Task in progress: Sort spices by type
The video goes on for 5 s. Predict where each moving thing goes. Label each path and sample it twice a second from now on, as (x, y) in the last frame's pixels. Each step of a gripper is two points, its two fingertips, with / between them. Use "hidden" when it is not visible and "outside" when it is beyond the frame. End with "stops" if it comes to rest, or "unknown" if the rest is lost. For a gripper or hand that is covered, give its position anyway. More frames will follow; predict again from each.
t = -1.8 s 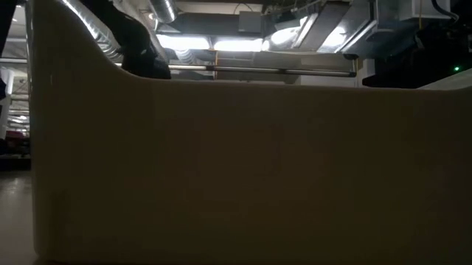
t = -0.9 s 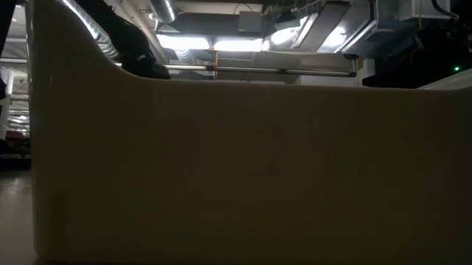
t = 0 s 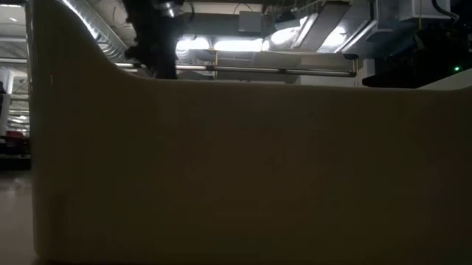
glass spice jar with green lid: hidden (205, 21) hidden hidden (199, 13) (184, 92) (181, 124) (183, 119) (184, 107) (186, 94) (188, 108)
left gripper: (162, 88)/(173, 88) (190, 11)/(206, 6) outside outside outside (176, 85)/(186, 96) (178, 88)/(188, 98) (180, 80)/(191, 91) (182, 65)/(192, 77) (184, 49)/(194, 63) (189, 34)/(199, 53)

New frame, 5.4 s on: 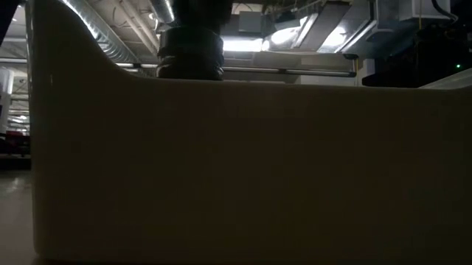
right gripper: (362, 82)/(371, 86) (362, 82)/(371, 86) (361, 82)/(370, 86) (361, 83)/(369, 87) (361, 83)/(369, 87) (361, 83)/(369, 88) (361, 83)/(369, 88) (361, 83)/(369, 88) (360, 86)/(369, 90) (360, 90)/(368, 93) (359, 92)/(368, 95)

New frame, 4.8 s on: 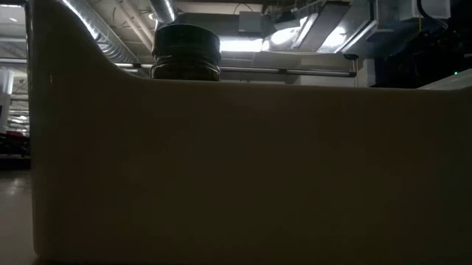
glass spice jar with green lid: (185, 124) (185, 124) (185, 124) (185, 124) (185, 124) (185, 124) (185, 124) (185, 124) (182, 123) (171, 122) (175, 124)
glass spice jar with green lid: hidden hidden hidden (114, 11) (169, 6) (252, 0) (272, 15) (272, 52) (257, 106) (243, 126) (246, 132)
left gripper: outside outside outside outside outside outside outside (264, 18)/(252, 38) (246, 68)/(242, 83) (230, 90)/(232, 101) (233, 90)/(236, 102)

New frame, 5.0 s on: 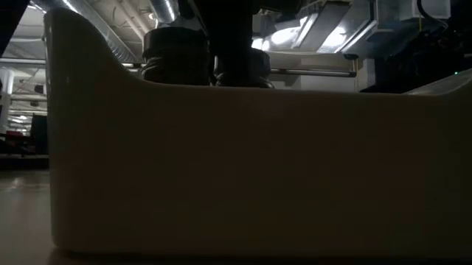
left gripper: (233, 90)/(236, 102) (240, 55)/(237, 77) outside outside (138, 68)/(152, 64) (139, 77)/(156, 73) (140, 87)/(159, 83) (140, 92)/(161, 88) stops
right gripper: (359, 92)/(368, 95) (359, 92)/(368, 95) (359, 92)/(368, 95) (360, 77)/(369, 80) (361, 76)/(372, 79) (363, 96)/(377, 98) (364, 115)/(382, 117) (363, 132)/(382, 133) (357, 144)/(373, 145) (356, 148)/(370, 148) (345, 111)/(357, 110)

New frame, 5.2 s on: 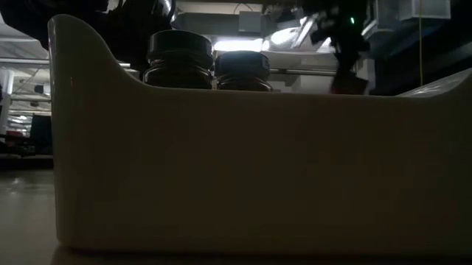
small red spice container: (347, 94) (282, 61) (280, 77) (277, 93) hidden hidden hidden hidden hidden hidden hidden
left gripper: (140, 92)/(161, 88) (140, 92)/(161, 88) (140, 92)/(161, 88) (140, 92)/(161, 88) (140, 92)/(161, 88) (140, 92)/(161, 88) (140, 92)/(161, 88) (140, 92)/(161, 88) (141, 91)/(161, 88) (152, 81)/(173, 76) (178, 57)/(201, 49)
right gripper: (337, 87)/(348, 85) (277, 49)/(286, 50) (274, 61)/(282, 63) (270, 74)/(279, 77) (275, 107)/(284, 108) (275, 124)/(286, 126) (274, 113)/(285, 114) (286, 78)/(294, 76) (316, 47)/(321, 43) (331, 50)/(337, 49) (333, 61)/(339, 62)

